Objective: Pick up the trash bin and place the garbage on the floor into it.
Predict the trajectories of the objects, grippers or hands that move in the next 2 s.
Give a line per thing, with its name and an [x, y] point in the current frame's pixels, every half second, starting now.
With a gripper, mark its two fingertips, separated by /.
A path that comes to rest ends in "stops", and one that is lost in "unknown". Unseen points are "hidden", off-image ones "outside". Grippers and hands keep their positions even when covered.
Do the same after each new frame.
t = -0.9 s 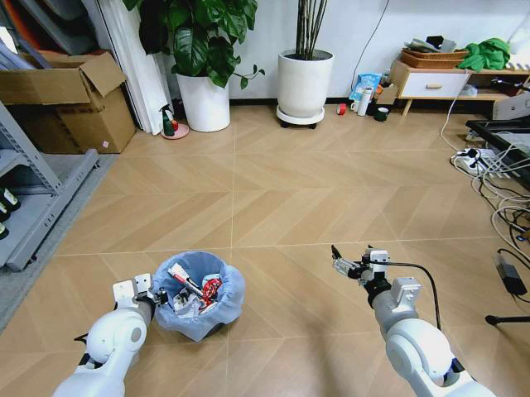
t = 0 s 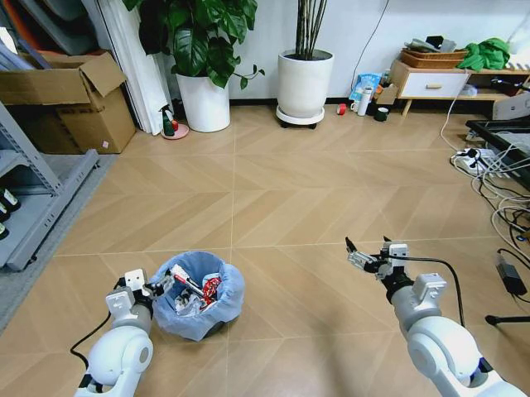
robot's left gripper: [137, 278]/[168, 269] [121, 249]/[160, 244] [112, 252]/[155, 250] [129, 255]/[169, 254] [133, 247]/[174, 246]
robot's right gripper: [382, 237]/[349, 239] [410, 233]/[373, 233] [445, 238]/[400, 238] [433, 240]/[389, 239] [436, 235]/[390, 235]

